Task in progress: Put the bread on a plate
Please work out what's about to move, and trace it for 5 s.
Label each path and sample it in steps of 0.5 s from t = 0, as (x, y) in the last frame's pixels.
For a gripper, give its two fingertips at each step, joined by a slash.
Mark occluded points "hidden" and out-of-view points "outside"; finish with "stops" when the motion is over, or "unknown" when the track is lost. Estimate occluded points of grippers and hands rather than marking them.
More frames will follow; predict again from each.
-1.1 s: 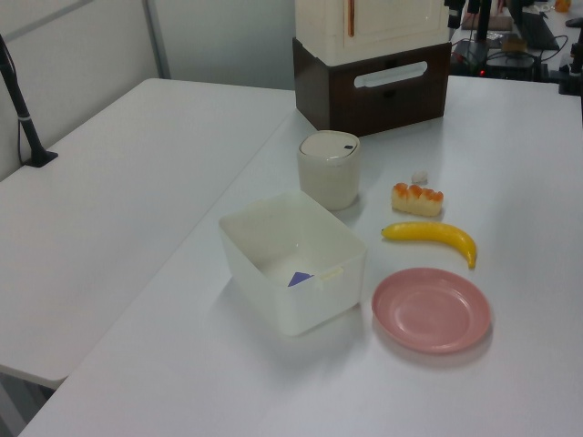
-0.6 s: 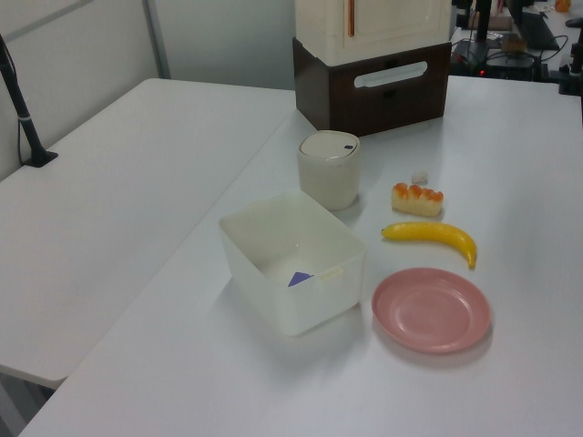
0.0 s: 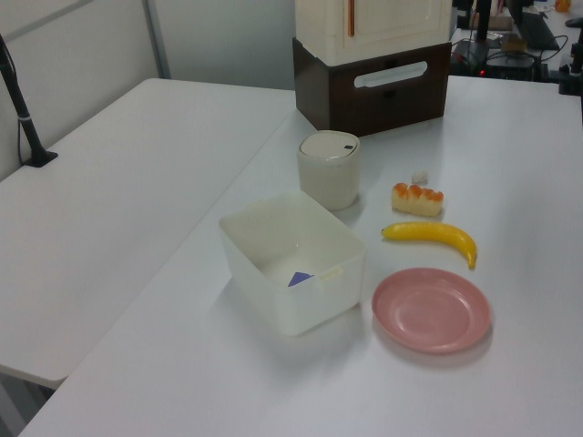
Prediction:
bread roll with browned top: (417, 200) (417, 200) (417, 200) (417, 200) (417, 200) (417, 200) (417, 200) (417, 195) (427, 207) (437, 238) (450, 270)
gripper: (481, 11)/(463, 27) (481, 14)/(463, 31) (457, 59)/(444, 79) (435, 109)/(428, 133) (431, 144)/(424, 171) (434, 169)/(429, 197) (435, 187)/(432, 211) (433, 198)/(432, 203) (444, 189)/(445, 194) (458, 247)/(459, 251) (459, 246)/(459, 269)

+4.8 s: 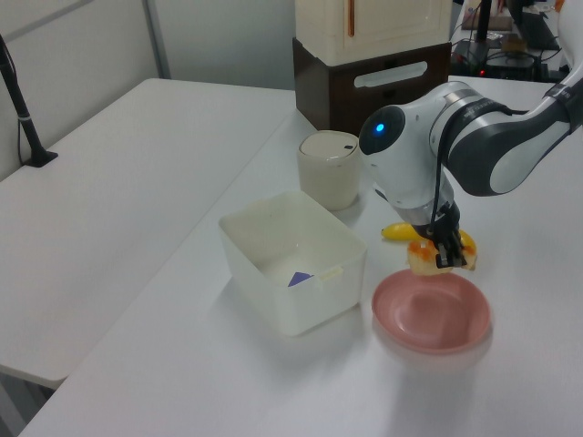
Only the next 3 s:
bread roll with browned top: (441, 257) (463, 290) stops
gripper: (460, 254)/(460, 263) (457, 235)/(457, 277) (453, 226)/(451, 268) (459, 87)/(444, 111) (502, 15)/(482, 25) (479, 17)/(460, 26) (478, 16)/(459, 26)

